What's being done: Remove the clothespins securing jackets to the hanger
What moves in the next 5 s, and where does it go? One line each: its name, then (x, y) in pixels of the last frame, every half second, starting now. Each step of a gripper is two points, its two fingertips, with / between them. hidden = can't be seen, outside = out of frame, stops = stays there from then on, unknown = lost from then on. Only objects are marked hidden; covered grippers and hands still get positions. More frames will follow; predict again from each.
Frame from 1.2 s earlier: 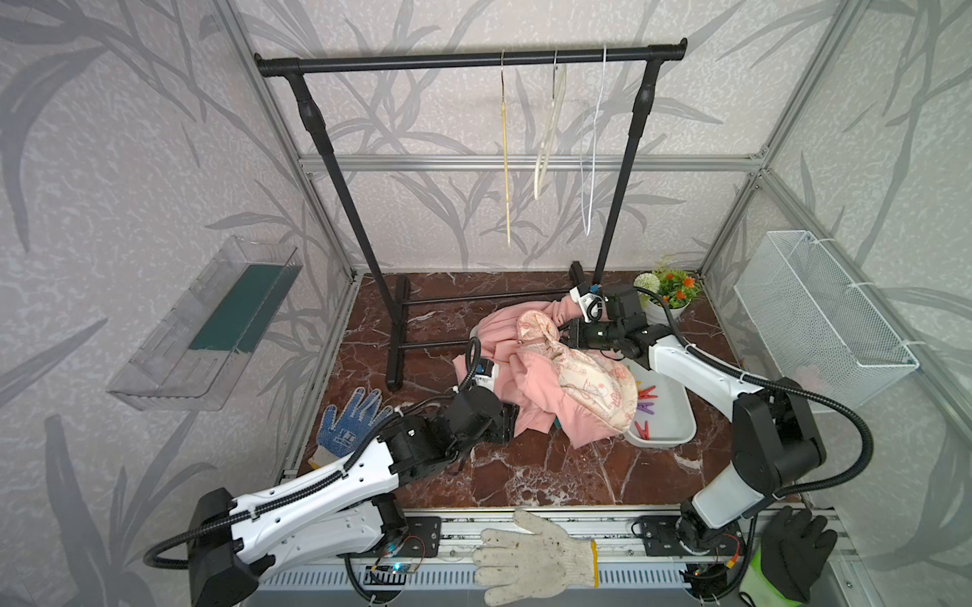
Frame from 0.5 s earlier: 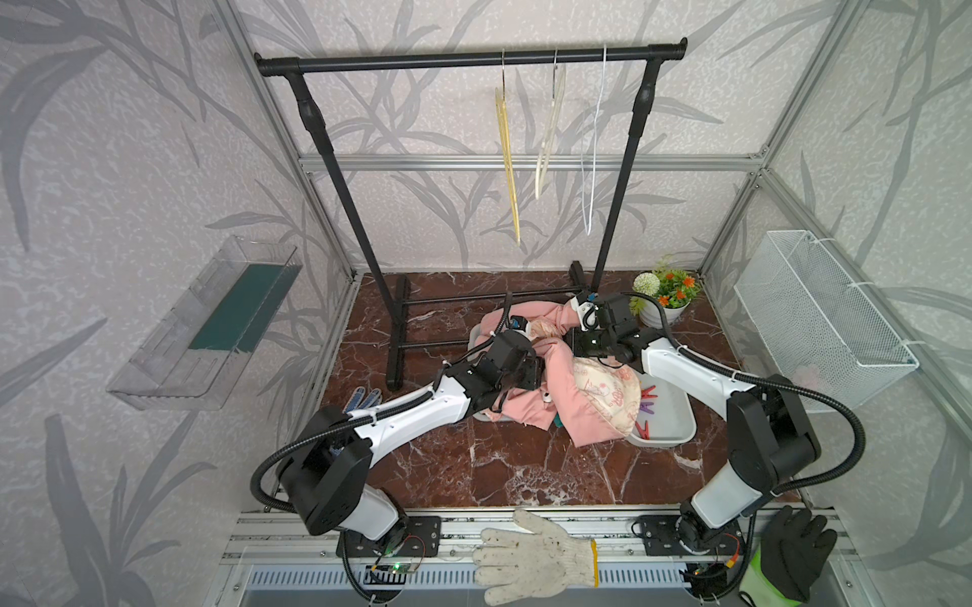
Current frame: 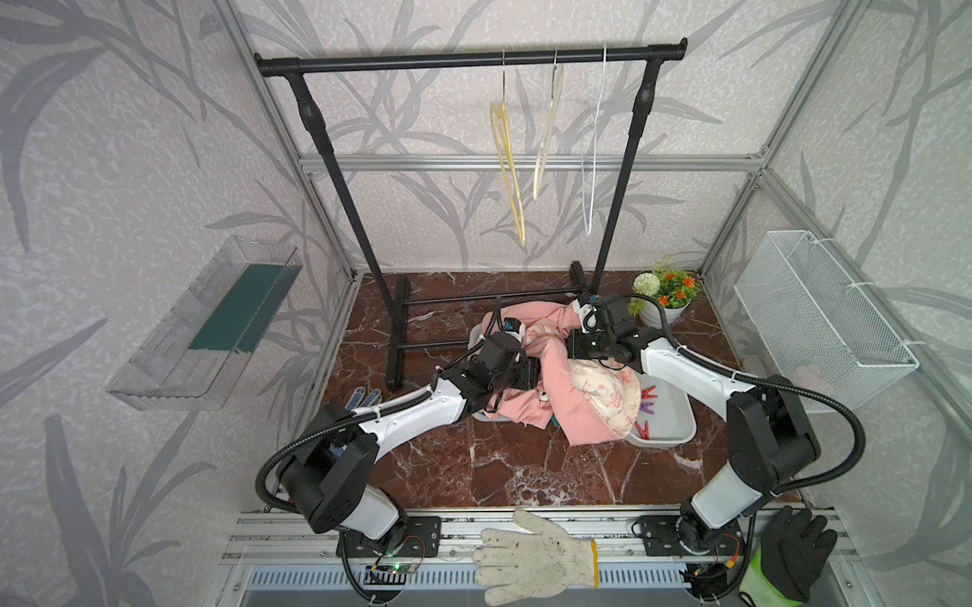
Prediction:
pink jacket with floral lining: (562, 373) (559, 373) (555, 370) (552, 368) (526, 357) (512, 353) (519, 361) (518, 363) (505, 360) stops
left gripper: (538, 361)/(535, 385) (520, 354)/(516, 382) (499, 348)/(498, 377) (478, 345)/(481, 373) (465, 348)/(469, 376) (457, 351)/(463, 379) (454, 351)/(460, 380) (451, 351)/(459, 381) (445, 355)/(454, 384) (437, 355)/(445, 383) (427, 351)/(432, 377)
right gripper: (566, 337)/(568, 349) (558, 329)/(564, 346) (579, 325)/(588, 347) (611, 365)/(619, 383) (586, 362)/(598, 378) (568, 357)/(580, 371) (580, 365)/(588, 378) (577, 357)/(586, 372) (543, 345)/(552, 361) (525, 339)/(535, 357) (513, 333)/(523, 348)

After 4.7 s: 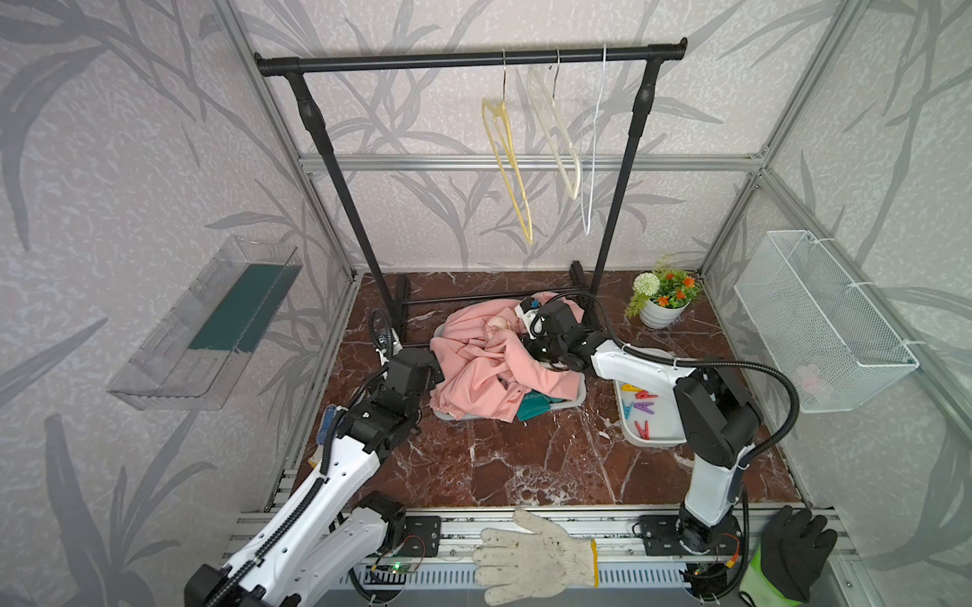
left gripper: (433, 354)/(440, 381) (421, 349)/(425, 374) (416, 349)/(418, 371) (402, 355)/(413, 366) (386, 354)/(402, 357) stops
right gripper: (522, 338)/(533, 357) (504, 328)/(515, 341) (575, 321)/(582, 338) (623, 356)/(631, 376) (627, 361)/(633, 381) stops

